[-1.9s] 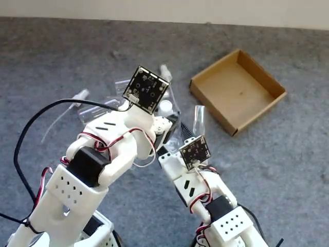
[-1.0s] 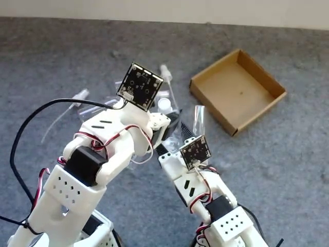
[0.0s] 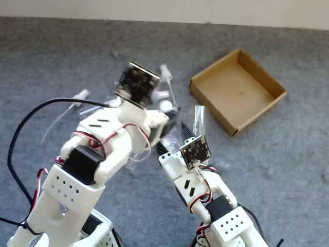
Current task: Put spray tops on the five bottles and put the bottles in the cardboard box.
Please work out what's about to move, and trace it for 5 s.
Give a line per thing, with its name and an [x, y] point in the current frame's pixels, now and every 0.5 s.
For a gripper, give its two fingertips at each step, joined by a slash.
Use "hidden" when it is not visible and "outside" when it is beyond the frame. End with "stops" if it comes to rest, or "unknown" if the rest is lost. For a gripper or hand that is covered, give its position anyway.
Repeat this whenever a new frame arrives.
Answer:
clear bottle with white spray top: [171, 129] [169, 127] [169, 126] [169, 126] [170, 127] [172, 128] [180, 131] [202, 125] [224, 114] [236, 82] [241, 59]
left gripper: [154, 101]/[180, 108] [144, 96]/[175, 105] [127, 93]/[159, 102] [124, 96]/[144, 101] [137, 104]/[147, 106] [150, 112]/[156, 113] [152, 115]/[158, 117] [142, 122]/[147, 124] [134, 130]/[139, 132] [134, 132]/[139, 133] [135, 135]/[139, 136]
right gripper: [154, 132]/[181, 122] [154, 132]/[181, 122] [154, 132]/[181, 122] [155, 131]/[181, 122] [155, 131]/[182, 121] [157, 131]/[184, 121] [165, 130]/[192, 121] [186, 123]/[214, 119] [208, 111]/[237, 111] [219, 86]/[247, 87] [225, 62]/[252, 65]

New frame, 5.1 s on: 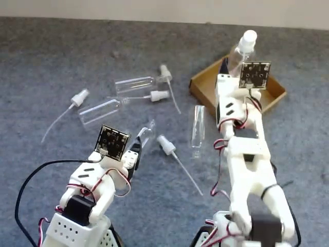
clear bottle with white spray top: [242, 55] [242, 56] [243, 58] [243, 59] [244, 60] [245, 61] [247, 62] hidden hidden hidden hidden
left gripper: [135, 135]/[139, 137] [135, 135]/[140, 137] [136, 135]/[140, 136] [136, 134]/[141, 136] [136, 134]/[141, 136] [136, 134]/[141, 136] [136, 134]/[141, 136] [136, 134]/[141, 136] [136, 134]/[141, 136] [134, 133]/[138, 135] [120, 129]/[125, 130]
right gripper: [226, 58]/[253, 61] [227, 58]/[253, 61] [229, 58]/[253, 61] [230, 58]/[253, 61] [231, 59]/[254, 61] [231, 60]/[254, 62] [233, 59]/[256, 62] [239, 53]/[261, 58] [239, 49]/[263, 56] [245, 39]/[271, 46] [233, 61]/[261, 63]

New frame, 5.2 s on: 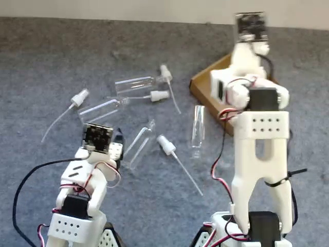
clear plastic bottle: [137, 147] [137, 147] [137, 147] [137, 147] [137, 148] [138, 151] [147, 150] [159, 144] [158, 143] [156, 142] [155, 142]
white spray top with tube: [173, 154] [173, 154] [173, 154] [173, 154] hidden [173, 157] [172, 162] hidden hidden [186, 153] [186, 153]
left gripper: [115, 128]/[119, 128] [77, 116]/[82, 116] [56, 149]/[61, 148] [62, 159]/[68, 158] stops
right gripper: [228, 69]/[257, 69] [174, 120]/[198, 110] [155, 139]/[178, 128] [143, 135]/[170, 129] [131, 139]/[160, 139] [129, 147]/[160, 146] [137, 149]/[167, 139] [148, 147]/[173, 130] [148, 147]/[170, 129] [145, 146]/[165, 131] [146, 146]/[164, 133]

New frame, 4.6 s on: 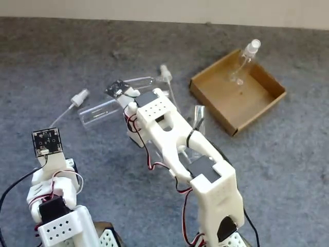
clear plastic bottle: [155, 142] [155, 142] [157, 136] [159, 122] [166, 95] [186, 86] [216, 112] [217, 126] [208, 137] [188, 142] [180, 145]
left gripper: [63, 160]/[69, 159] [63, 160]/[69, 159] [63, 160]/[69, 159] [63, 160]/[69, 159] [63, 160]/[69, 159] [66, 161]/[72, 160] [65, 156]/[81, 164] [45, 147]/[65, 160] [29, 131]/[49, 145] [42, 99]/[60, 112] [60, 90]/[77, 102]
right gripper: [145, 146]/[164, 132] [146, 146]/[163, 133] [147, 143]/[165, 129] [148, 128]/[167, 115] [154, 100]/[176, 87] [174, 95]/[201, 83] [201, 120]/[231, 110] [202, 129]/[231, 123] [191, 133]/[220, 130] [171, 139]/[198, 132] [163, 142]/[188, 134]

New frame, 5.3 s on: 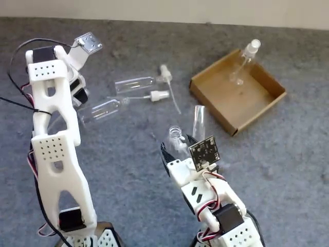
clear plastic bottle: [179, 145] [179, 145] [179, 145] [179, 145] [179, 144] [179, 143] [179, 141] [188, 136] [193, 133] stops
white spray top with tube: [71, 107] [71, 107] [71, 107] [72, 108] hidden hidden [111, 49] [149, 47] [184, 49] [181, 58] [165, 71]
left gripper: [66, 93]/[83, 105] [71, 99]/[89, 112] [72, 100]/[90, 113] [76, 101]/[86, 109] [76, 98]/[83, 104] [73, 80]/[80, 85] [95, 47]/[106, 51] [147, 33]/[163, 38] [176, 34]/[201, 42] [169, 42]/[200, 52] [152, 56]/[184, 66]
right gripper: [162, 143]/[187, 134] [162, 143]/[187, 134] [162, 143]/[187, 134] [162, 143]/[187, 134] [162, 142]/[187, 134] [162, 139]/[186, 131] [161, 137]/[186, 129] [170, 129]/[195, 124] [176, 125]/[202, 120] stops

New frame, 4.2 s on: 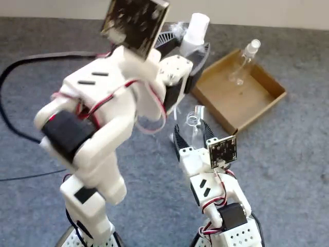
white spray top with tube: [190, 50] [174, 63] [159, 76] [153, 85] [182, 74] [191, 55] [194, 55] [198, 59] [202, 66] [202, 59] [201, 53]
left gripper: [180, 33]/[209, 44] [162, 47]/[194, 58] [145, 62]/[178, 72] [139, 71]/[172, 81] [174, 57]/[200, 68] [182, 38]/[207, 48] [185, 39]/[210, 47] [189, 45]/[214, 52] [193, 52]/[214, 61] [192, 45]/[217, 52] [191, 38]/[217, 45]

